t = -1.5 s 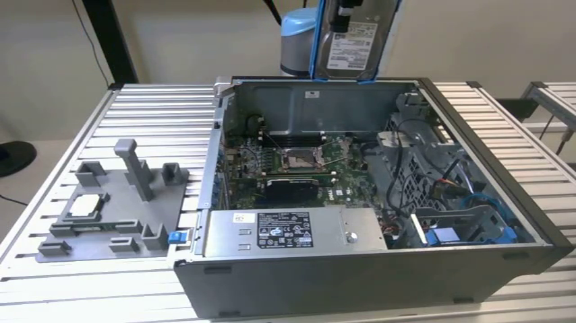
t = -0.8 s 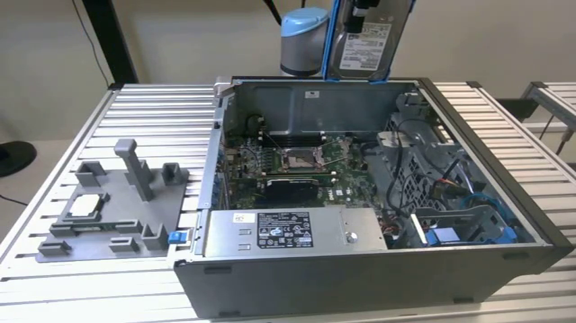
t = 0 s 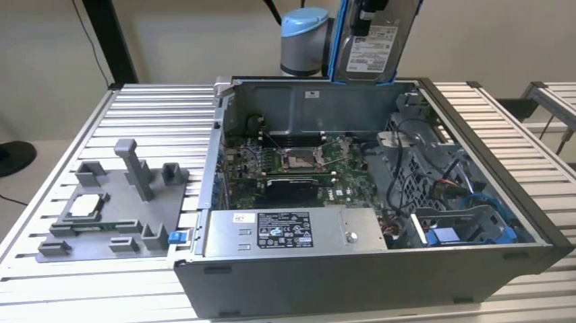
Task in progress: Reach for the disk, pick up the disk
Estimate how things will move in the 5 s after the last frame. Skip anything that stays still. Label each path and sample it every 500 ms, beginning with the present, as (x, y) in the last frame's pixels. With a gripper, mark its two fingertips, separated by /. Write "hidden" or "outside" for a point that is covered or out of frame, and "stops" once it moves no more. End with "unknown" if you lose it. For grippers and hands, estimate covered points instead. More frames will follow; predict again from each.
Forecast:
hard disk in blue caddy: (375, 34) (389, 34) (403, 34) (413, 34) (419, 35) (419, 35) (419, 35) (419, 35) (423, 39) (425, 42) (428, 45)
black robot gripper: (360, 35)/(358, 27) (375, 35)/(373, 27) (390, 36)/(387, 28) (400, 36)/(397, 28) (406, 37)/(402, 29) (406, 37)/(402, 29) (406, 37)/(402, 29) (407, 37)/(404, 29) (410, 41)/(406, 33) (413, 45)/(409, 37) (415, 49)/(411, 41)

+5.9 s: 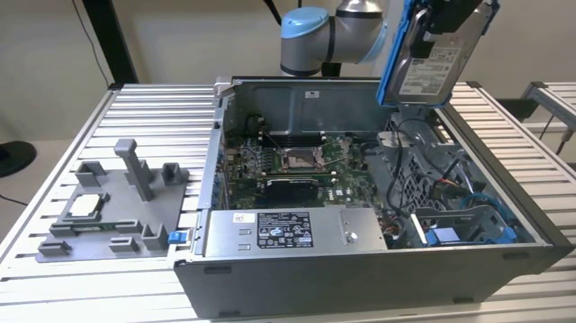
hard disk in blue caddy: (433, 51) (437, 55) (442, 59) (446, 63) (450, 67) (456, 72) (461, 78) (469, 86) (478, 94) (486, 103) (495, 112)
black robot gripper: (419, 57)/(416, 48) (424, 62)/(420, 53) (428, 66)/(423, 57) (432, 71)/(427, 61) (436, 76)/(431, 66) (441, 82)/(436, 72) (446, 88)/(441, 77) (454, 97)/(449, 85) (462, 106)/(457, 94) (471, 116)/(465, 104) (479, 126)/(473, 113)

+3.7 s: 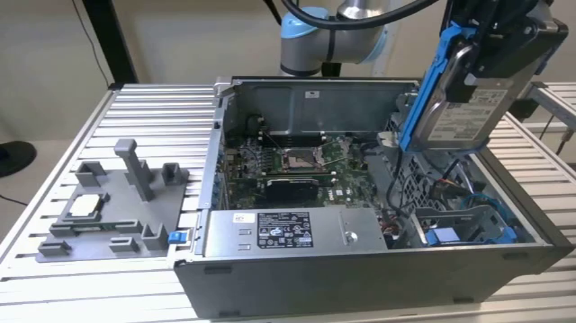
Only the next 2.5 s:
hard disk in blue caddy: (472, 89) (481, 98) (489, 107) (498, 116) (505, 124) (510, 129)
black robot gripper: (457, 100)/(452, 89) (466, 110)/(460, 98) (474, 120)/(468, 107) (483, 130)/(476, 116) (490, 138)/(483, 124) (496, 145)/(488, 130)

